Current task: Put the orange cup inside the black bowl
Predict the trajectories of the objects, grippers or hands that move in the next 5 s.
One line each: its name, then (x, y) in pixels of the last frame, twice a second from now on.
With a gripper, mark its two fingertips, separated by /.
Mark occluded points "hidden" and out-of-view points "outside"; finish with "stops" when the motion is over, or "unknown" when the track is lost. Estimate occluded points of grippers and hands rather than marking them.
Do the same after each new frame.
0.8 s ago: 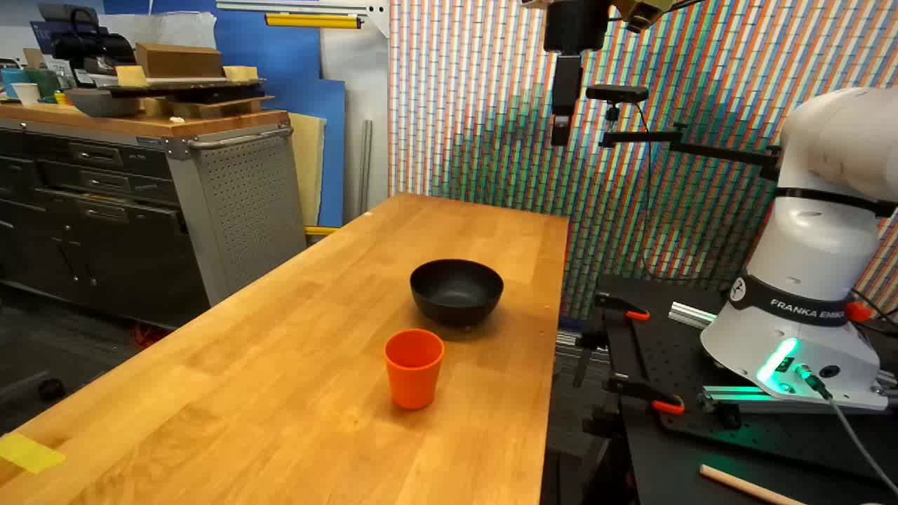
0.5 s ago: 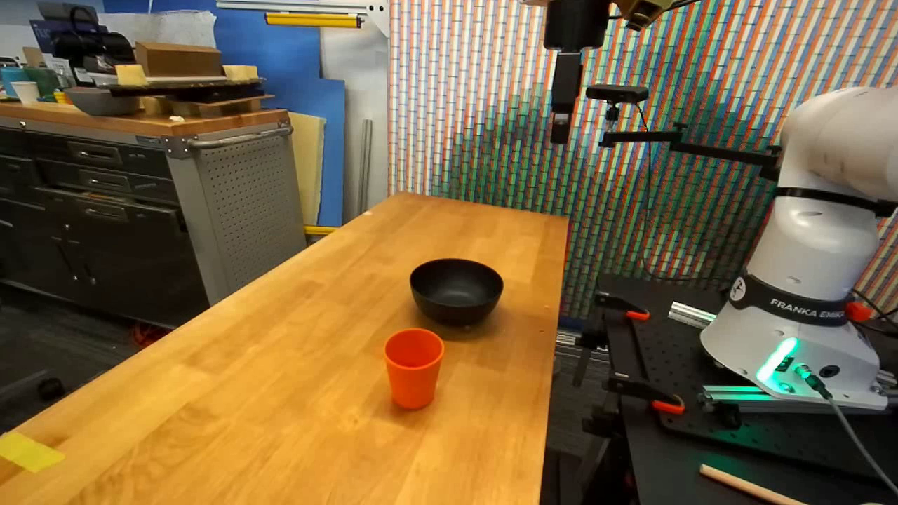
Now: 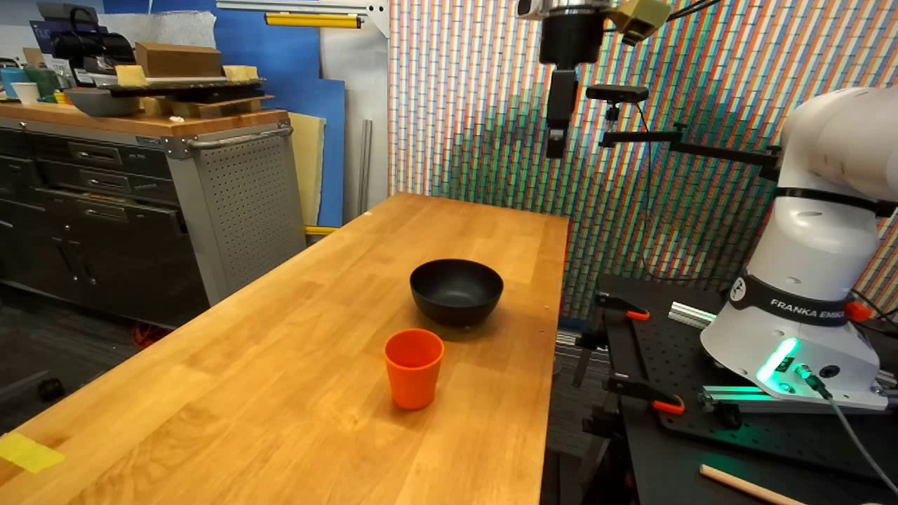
orange cup: (414, 369) (409, 370) (404, 371) (398, 372) (370, 378) (354, 383) (351, 383) (356, 378) (370, 371) (356, 309) (385, 211)
gripper: (557, 147)/(554, 158) (532, 248)/(531, 272) (491, 325)/(494, 367) (432, 354)/(438, 408) (395, 364)/(405, 428) (361, 382)/(372, 462) (329, 360)/(337, 434) (363, 378)/(366, 421) (381, 400)/(381, 405) (344, 352)/(343, 355) (352, 216)/(350, 218)

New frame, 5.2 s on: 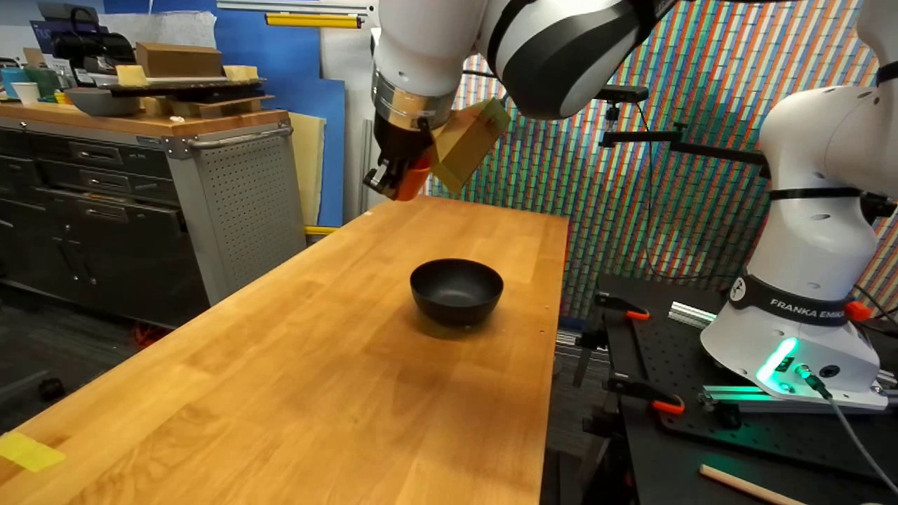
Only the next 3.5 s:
orange cup: (410, 173) (439, 209) (469, 246) (477, 272) (472, 284) stops
gripper: (389, 193)/(388, 194) (464, 225)/(462, 226) (476, 268)/(475, 269) (467, 288)/(466, 290) (473, 289)/(461, 302) (468, 271)/(444, 299) (451, 229)/(425, 256) unknown

